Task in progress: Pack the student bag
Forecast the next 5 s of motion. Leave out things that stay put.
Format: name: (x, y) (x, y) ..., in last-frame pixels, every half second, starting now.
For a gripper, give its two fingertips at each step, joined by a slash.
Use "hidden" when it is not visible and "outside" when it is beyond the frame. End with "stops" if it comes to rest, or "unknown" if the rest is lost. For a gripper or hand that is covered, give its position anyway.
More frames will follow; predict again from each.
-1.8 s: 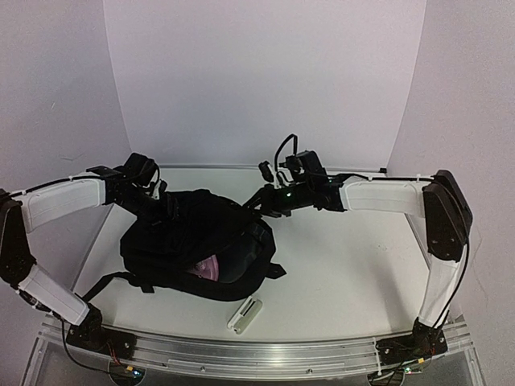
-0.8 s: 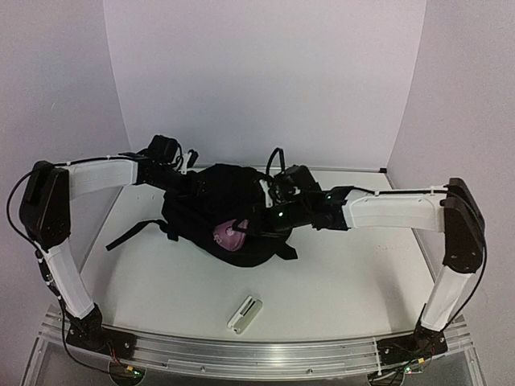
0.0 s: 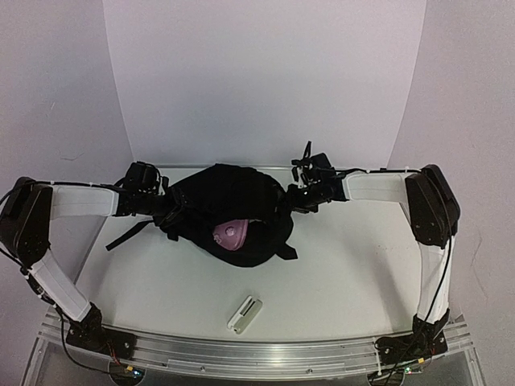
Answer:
black backpack: (229, 215) (231, 220) (233, 224) stops
pink pencil case: (230, 232) hidden hidden hidden (208, 237) stops
left gripper: (186, 207)/(184, 211) (186, 189)/(185, 192) (186, 170)/(185, 173) (229, 195)/(225, 199) (274, 220)/(267, 228) (280, 225)/(273, 231) (286, 227)/(279, 234) (289, 226)/(284, 232) (287, 225)/(285, 229) (284, 225)/(281, 228) (282, 224)/(279, 228)
right gripper: (285, 199)/(287, 204) (279, 220)/(282, 225) (274, 240)/(276, 245) (282, 234)/(284, 238) (291, 227)/(292, 231) (291, 228)/(292, 231) (291, 228)/(291, 230) (291, 227)/(291, 229) (291, 228)/(292, 232) (290, 228)/(291, 233) (287, 221)/(289, 226)

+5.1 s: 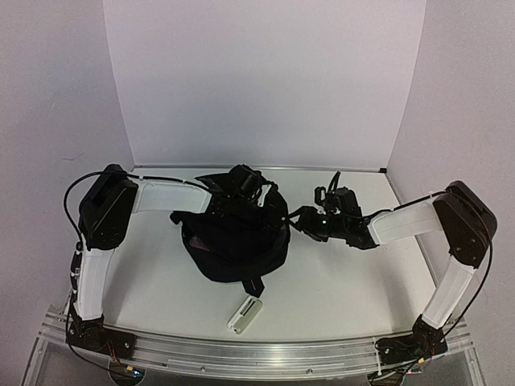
black backpack: (236, 227) (234, 227) (235, 227) (237, 224) (237, 222) (235, 220) (234, 219) (236, 219) (238, 218) stops
left gripper: (282, 224)/(279, 228) (281, 224)/(279, 227) (276, 235)/(273, 238) (270, 241)/(268, 244) (274, 234)/(272, 237) (278, 229)/(276, 231) (278, 228)/(277, 231) (273, 231)/(271, 233) (262, 233)/(261, 236) (252, 228)/(250, 231) (244, 227)/(242, 229)
right gripper: (286, 216)/(288, 221) (286, 208)/(287, 216) (287, 209)/(288, 214) (287, 207)/(288, 211) (289, 204)/(290, 207) (288, 209)/(289, 214) (284, 218)/(285, 224) (284, 219)/(286, 224) (291, 214)/(291, 217) (295, 207)/(295, 210) (301, 198)/(303, 202)

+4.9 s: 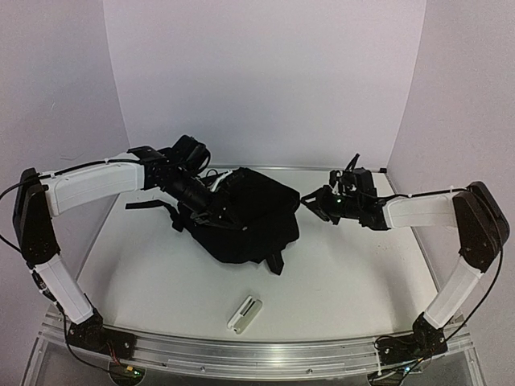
black backpack: (239, 215) (238, 215) (240, 218) (240, 219) (243, 219) (245, 218) (246, 219) (246, 223) (251, 227) (253, 228) (257, 226)
left gripper: (244, 227)/(242, 229) (245, 228)/(244, 231) (255, 233)/(254, 236) (256, 233)/(254, 236) (246, 230)/(244, 232) (243, 225)/(241, 227) (245, 223)/(243, 225) (261, 230)/(259, 231) (278, 231)/(276, 233) (276, 231)/(275, 233) (262, 231)/(260, 233)
right gripper: (300, 199)/(301, 201) (304, 196)/(315, 211) (274, 224)/(277, 231) (270, 229)/(271, 233) (280, 224)/(281, 228) (284, 221)/(285, 225) (289, 217)/(290, 220) (297, 215)/(298, 218) (293, 232)/(294, 235) (301, 234)/(302, 238) (309, 230)/(310, 233)

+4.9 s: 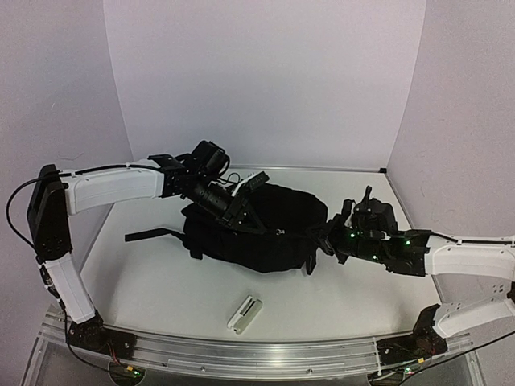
black backpack: (255, 227) (261, 226) (267, 226) (277, 228) (295, 228) (299, 227) (300, 230) (301, 236) stops
left gripper: (266, 231)/(265, 233) (249, 231)/(248, 233) (234, 218)/(230, 223) (225, 197)/(215, 205) (236, 196)/(223, 203) (242, 201)/(235, 206) (250, 225)/(247, 228) (262, 261)/(260, 264) (262, 230)/(257, 237) (265, 191)/(256, 205) (267, 197)/(262, 208)
right gripper: (306, 230)/(307, 233) (319, 228)/(320, 232) (332, 227)/(332, 230) (344, 220)/(345, 224) (353, 201)/(354, 204) (352, 193)/(352, 196) (335, 186)/(335, 189) (305, 175)/(307, 178) (297, 183)/(302, 191) (298, 199)/(306, 213) (298, 212)/(305, 222)

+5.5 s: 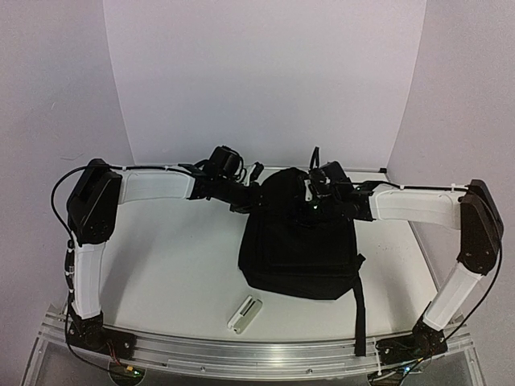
black backpack: (299, 236) (299, 236) (282, 236) (275, 236) (274, 236) (264, 236) (253, 236) (248, 236) stops
left gripper: (267, 201)/(264, 208) (262, 206)/(261, 210) (237, 208)/(236, 212) (228, 208)/(227, 212) (227, 208)/(225, 212) (233, 224)/(231, 227) (245, 239)/(242, 242) (264, 230)/(258, 234) (264, 202)/(255, 208) (254, 208)/(248, 211) (243, 211)/(240, 213)
right gripper: (295, 215)/(301, 223) (299, 216)/(302, 219) (320, 212)/(322, 216) (324, 213)/(328, 218) (329, 239)/(332, 250) (312, 227)/(315, 234) (292, 204)/(295, 207) (285, 189)/(289, 194) (289, 181)/(295, 189) (285, 187)/(290, 195) (266, 198)/(271, 207)

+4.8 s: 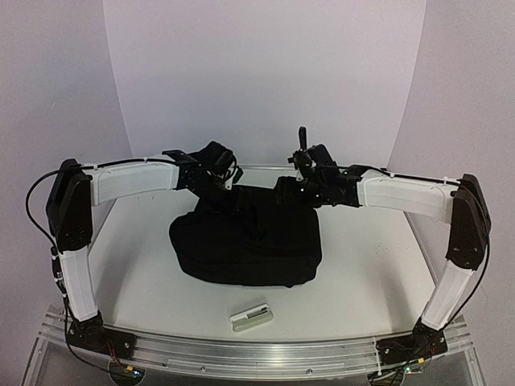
black backpack: (247, 236) (247, 236) (247, 236) (251, 236) (253, 236) (253, 236) (253, 236) (254, 236) (258, 236) stops
pale green stapler: (251, 318) (251, 318) (251, 318) (251, 318) (251, 318) (251, 318) (251, 318) (250, 312) (242, 235) (248, 219) (257, 218)
left gripper: (243, 211)/(240, 213) (242, 211)/(239, 214) (242, 211)/(239, 214) (240, 213)/(237, 215) (242, 255)/(229, 259) (244, 301)/(224, 308) (241, 312)/(243, 324) (243, 309)/(247, 321) (238, 233)/(243, 245) (245, 215)/(250, 227) (260, 209)/(262, 218)
right gripper: (274, 192)/(279, 203) (254, 206)/(258, 215) (254, 213)/(255, 219) (264, 210)/(265, 214) (267, 208)/(268, 212) stops

